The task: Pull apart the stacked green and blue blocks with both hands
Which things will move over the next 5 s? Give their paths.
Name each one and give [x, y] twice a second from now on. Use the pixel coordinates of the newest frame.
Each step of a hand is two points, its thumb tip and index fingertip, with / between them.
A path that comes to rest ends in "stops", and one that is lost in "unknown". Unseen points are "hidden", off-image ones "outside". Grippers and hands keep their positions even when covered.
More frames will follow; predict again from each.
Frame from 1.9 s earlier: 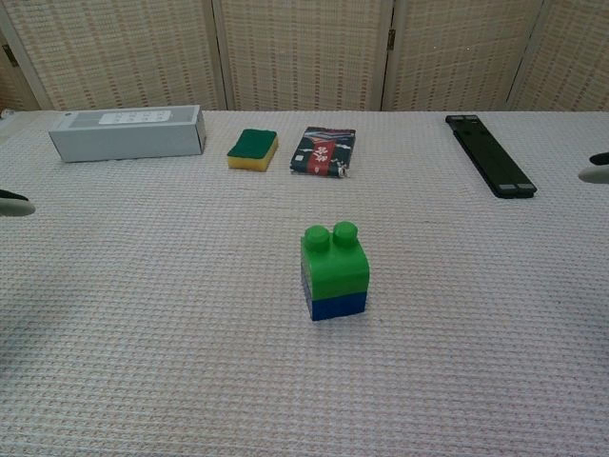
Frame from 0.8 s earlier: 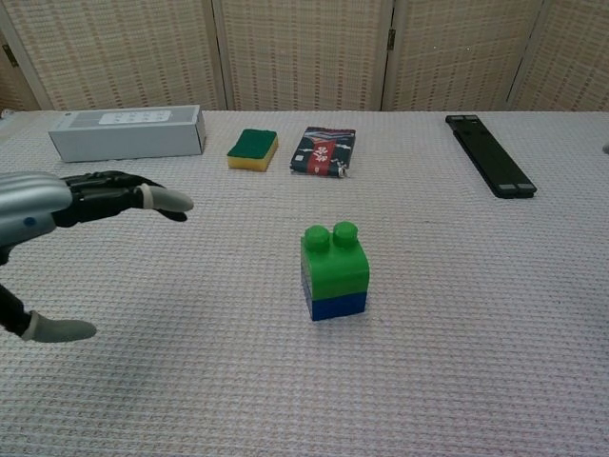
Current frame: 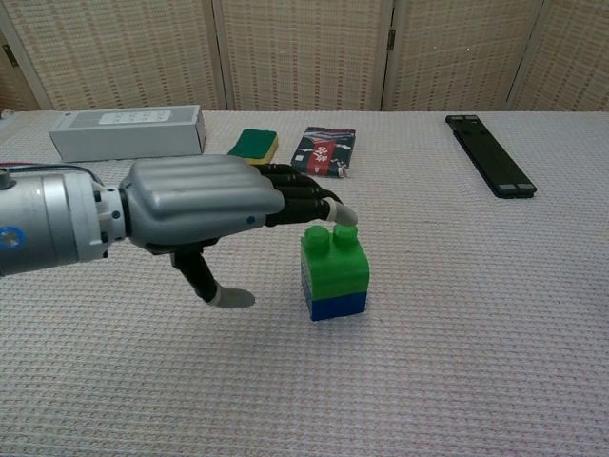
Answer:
green toy block: [334, 261] [334, 261] [334, 261] [334, 261] [333, 261] [327, 262] [324, 260] [323, 234] [316, 191] [319, 170] [324, 172]
blue toy block: [334, 288] [334, 288] [334, 288] [334, 288] [333, 288] [331, 289] [330, 286] [335, 264] [335, 224] [343, 204] [347, 205]
left robot hand: [255, 300]/[357, 222] [290, 268]/[383, 217] [298, 277]/[386, 239] [310, 289]/[399, 255] [305, 287]/[384, 258] [301, 288]/[366, 267] [304, 286]/[363, 264] [307, 265]/[365, 236] [300, 226]/[363, 189] [303, 207]/[370, 164] [308, 207]/[375, 167]
right robot hand: outside [607, 278]/[601, 158] [607, 280]/[599, 160] [607, 282]/[596, 163] [607, 280]/[599, 161] [607, 283]/[595, 164] [607, 287]/[589, 169] [606, 289]/[571, 172] [578, 277]/[515, 169] [501, 247]/[447, 168] [436, 231]/[392, 167]

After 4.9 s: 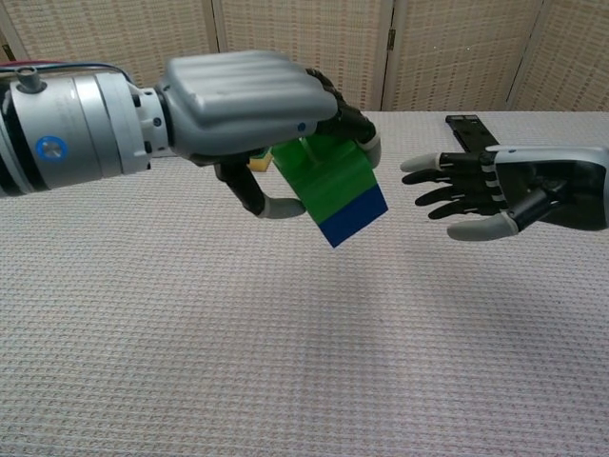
green toy block: [323, 172] [328, 172] [333, 171] [333, 168] [330, 162] [324, 146] [260, 145] [183, 159] [99, 193] [77, 209] [84, 225]
blue toy block: [346, 206] [351, 205] [356, 204] [356, 201] [355, 199] [365, 201] [441, 190] [528, 186] [607, 197] [590, 217] [567, 299]
left robot hand: [306, 208]/[374, 167] [312, 206]/[380, 167] [316, 204]/[384, 165] [317, 202]/[384, 163] [314, 198]/[381, 159] [309, 182]/[375, 142] [250, 176]/[305, 141] [177, 186]/[222, 153] [96, 220]/[137, 185] [74, 233]/[118, 188] [67, 244]/[124, 173]
right robot hand: [447, 231]/[401, 168] [391, 228]/[356, 164] [365, 230]/[341, 169] [351, 227]/[337, 171] [349, 224]/[340, 171] [365, 229]/[356, 171] [444, 224]/[430, 156] [532, 223]/[516, 151] [607, 231]/[597, 166] [607, 236]/[583, 162] [607, 222]/[584, 119]

